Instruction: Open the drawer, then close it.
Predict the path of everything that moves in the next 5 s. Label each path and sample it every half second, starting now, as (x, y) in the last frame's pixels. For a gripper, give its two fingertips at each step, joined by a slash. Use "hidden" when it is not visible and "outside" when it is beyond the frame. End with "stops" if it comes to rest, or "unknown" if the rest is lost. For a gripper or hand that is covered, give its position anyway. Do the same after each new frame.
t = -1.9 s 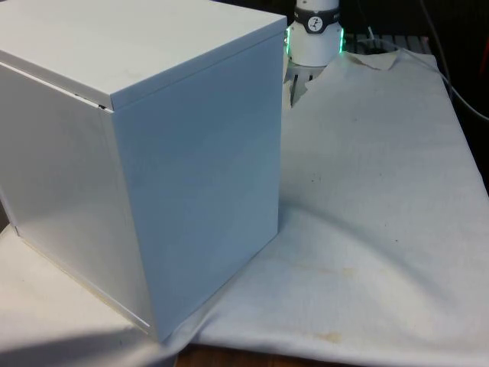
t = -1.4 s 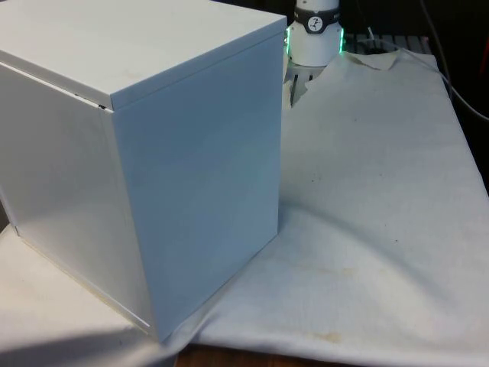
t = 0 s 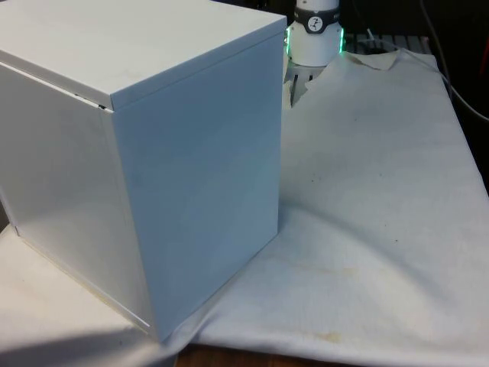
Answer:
white drawer: hidden hidden hidden hidden hidden hidden hidden hidden (185, 41) (200, 37) (212, 33)
black robot gripper: (229, 9)/(258, 14) (225, 13)/(251, 18) (222, 17)/(244, 22) (222, 19)/(236, 22) (223, 21)/(231, 23) (224, 21)/(231, 23) (229, 19)/(236, 21) (241, 15)/(248, 17) (254, 12)/(260, 13) (268, 9)/(274, 11) (279, 7)/(286, 9)

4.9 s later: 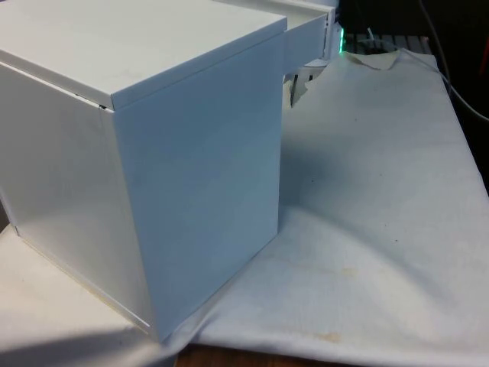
white drawer: (210, 34) (222, 30) (225, 31) (224, 37) (223, 43) (222, 47) stops
black robot gripper: (277, 8)/(284, 9) (287, 6)/(294, 8) (291, 7)/(298, 8) (292, 9)/(304, 13) (293, 11)/(310, 18) (295, 11)/(317, 20) (302, 8)/(325, 16) (306, 13)/(327, 23) (299, 24)/(315, 35) (291, 27)/(306, 35) (284, 30)/(296, 36)

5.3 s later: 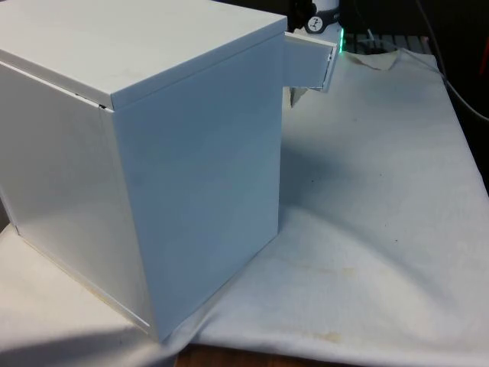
white drawer: (222, 47) (222, 47) (219, 47) (214, 45) (204, 44) (193, 44) (179, 46) (170, 47) hidden hidden hidden
black robot gripper: (280, 32)/(290, 36) (275, 33)/(285, 36) (267, 32)/(277, 35) (258, 31)/(267, 34) (246, 28)/(255, 31) (237, 26)/(246, 29) (228, 24)/(237, 27) (220, 23)/(229, 26) (215, 22)/(224, 25) (212, 21)/(222, 24) (214, 18)/(224, 21)

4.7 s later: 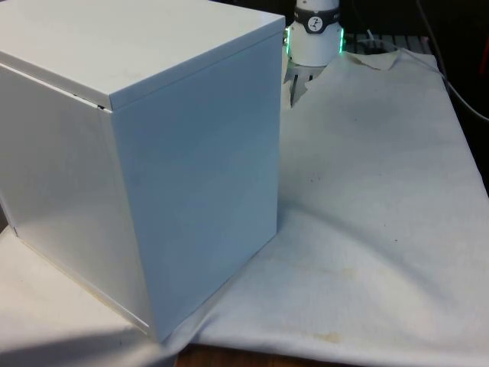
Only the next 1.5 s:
black robot gripper: (212, 21)/(222, 24) (216, 17)/(225, 20) (219, 12)/(229, 16) (222, 9)/(232, 12)

